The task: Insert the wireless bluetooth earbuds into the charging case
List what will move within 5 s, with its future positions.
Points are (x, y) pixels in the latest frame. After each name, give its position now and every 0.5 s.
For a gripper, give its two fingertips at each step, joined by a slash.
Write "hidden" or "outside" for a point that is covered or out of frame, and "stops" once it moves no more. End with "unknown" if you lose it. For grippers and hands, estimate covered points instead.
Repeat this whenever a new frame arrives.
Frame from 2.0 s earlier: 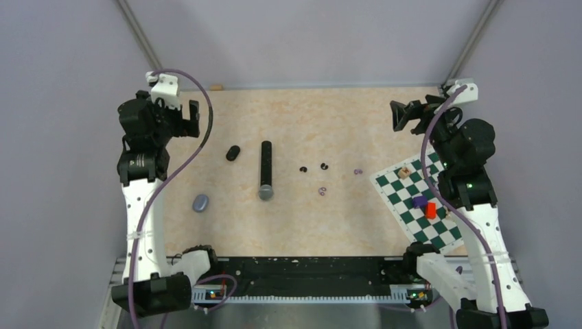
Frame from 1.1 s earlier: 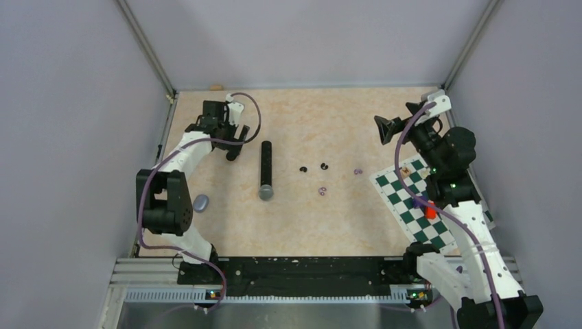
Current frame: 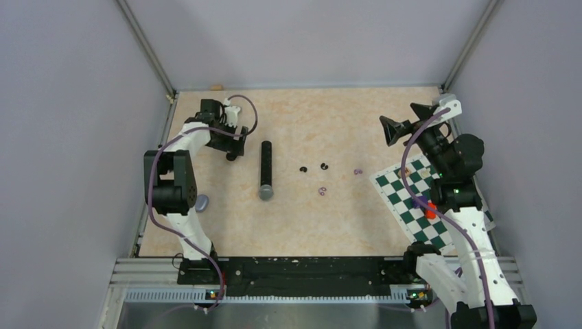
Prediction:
black charging case: (233, 153) (233, 153) (234, 151) (247, 141) (291, 143) (314, 159) (322, 161) (323, 161) (323, 161) (325, 163) (327, 165)
robot's left gripper: (222, 148)/(243, 154) (224, 153)/(243, 158) (229, 154)/(238, 156) (246, 132)/(254, 138) (293, 145)/(299, 155) (311, 156)/(317, 166) (314, 159)/(319, 169) (313, 161)/(318, 171) (311, 158)/(320, 174) (310, 157)/(317, 178) (306, 146)/(308, 166)
robot's right gripper: (382, 115)/(411, 103) (380, 118)/(408, 105) (380, 118)/(407, 106) (356, 119)/(374, 115) (331, 145)/(344, 138) (321, 156)/(327, 146) (317, 161)/(322, 155) (314, 163)/(318, 158) (314, 163)/(316, 161) (323, 156)/(324, 153) (332, 164)/(333, 159)

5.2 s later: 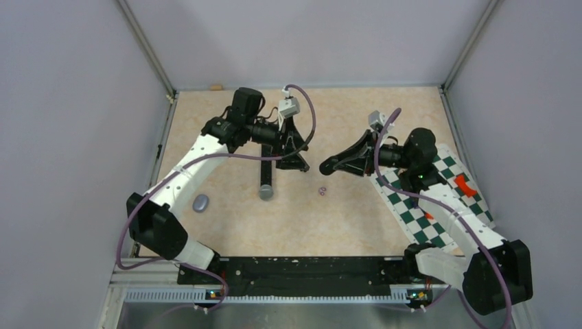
black charging case: (328, 166) (328, 171) (326, 177) (325, 181) (327, 180) (323, 169) (321, 159) stops
robot's left gripper: (308, 149)/(310, 167) (315, 155)/(316, 172) (323, 172)/(323, 185) (324, 176)/(324, 183) (324, 177)/(325, 181) (320, 163)/(321, 165) (318, 160)/(320, 162) (318, 157)/(319, 158) (318, 156)/(319, 158) (318, 156)/(319, 158) (315, 157)/(321, 164)
robot's right gripper: (333, 163)/(334, 158) (333, 166)/(334, 161) (329, 174)/(329, 169) (328, 177)/(327, 172) (328, 180)/(326, 168) (333, 164)/(337, 146) (332, 159)/(337, 147) (324, 164)/(327, 156) (322, 165)/(324, 159) stops

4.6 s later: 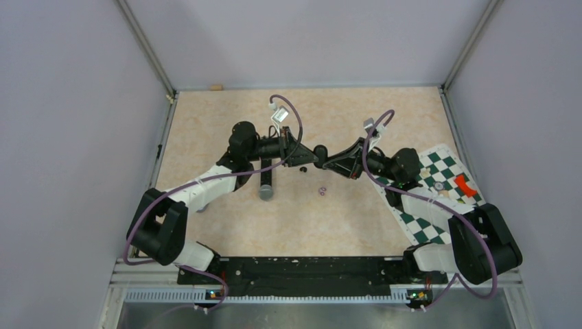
black charging case: (320, 156) (318, 158) (319, 164) (318, 171) (317, 175) stops
robot's left gripper: (318, 156)/(319, 158) (314, 157)/(321, 165) (311, 162)/(311, 182) (316, 177)/(314, 198) (318, 182)/(316, 196) (318, 182)/(317, 194) (318, 182)/(318, 190) (318, 180)/(318, 192) (318, 182)/(318, 188) stops
robot's right gripper: (323, 162)/(323, 160) (322, 164)/(322, 162) (324, 170)/(324, 168) (324, 176)/(324, 173) (322, 181)/(323, 177) (322, 181)/(323, 177) (322, 184)/(322, 181) (322, 183)/(322, 179) (322, 183)/(322, 180) (322, 187)/(323, 172) (322, 178)/(328, 162)

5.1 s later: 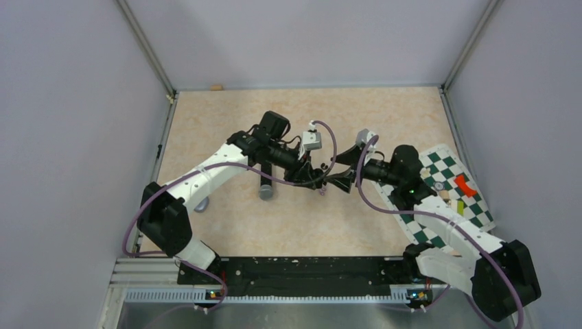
black charging case: (316, 178) (317, 179) (299, 171) (292, 177) stops
robot's left gripper: (316, 182)/(317, 188) (315, 185)/(315, 191) (295, 174)/(295, 180) (292, 180)/(293, 186) (295, 177)/(295, 183) (293, 179)/(293, 185) stops
robot's right gripper: (324, 176)/(331, 159) (330, 173)/(338, 152) (339, 147)/(355, 130) (341, 159)/(355, 142) (335, 153)/(343, 144) (321, 174)/(327, 164) (323, 169)/(325, 166) (318, 169)/(321, 165) (320, 176)/(322, 172) (320, 171)/(323, 166) (321, 166)/(324, 161)

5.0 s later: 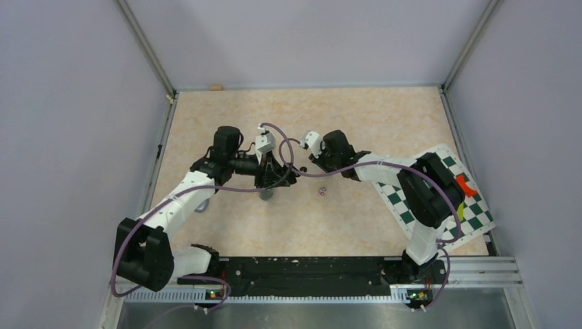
robot's right gripper: (321, 165)/(324, 161) (323, 164)/(327, 159) (314, 165)/(318, 158) (316, 167)/(319, 162) (317, 166)/(320, 162) (320, 159)/(320, 158) (323, 157)/(323, 157) (328, 150)/(328, 150) (329, 153)/(330, 151) (334, 152)/(336, 150) (330, 156)/(334, 154)

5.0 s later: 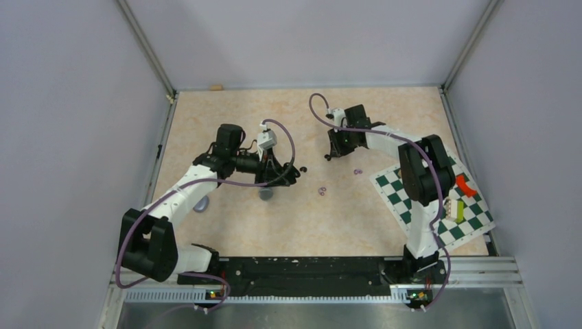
black charging case: (290, 173) (290, 173) (290, 172) (290, 171) (291, 156) (302, 152) (309, 159) (309, 160) (308, 162) stops
black earbud: (328, 157) (327, 157) (326, 153) (326, 147) (326, 137) (321, 149) (318, 164) stops
robot's left gripper: (290, 178)/(290, 183) (290, 178)/(290, 183) (290, 178)/(290, 183) (290, 178)/(290, 183) (288, 161)/(289, 167) (305, 167)/(305, 172) (310, 166)/(309, 171) stops
robot's right gripper: (330, 156)/(334, 154) (327, 157)/(331, 155) (325, 157)/(328, 156) (323, 160)/(323, 160) (330, 127)/(331, 126) (320, 152)/(320, 151) (319, 165)/(319, 163) (318, 164)/(318, 163) (317, 162)/(317, 160) (314, 164)/(314, 163) (313, 165)/(313, 164)

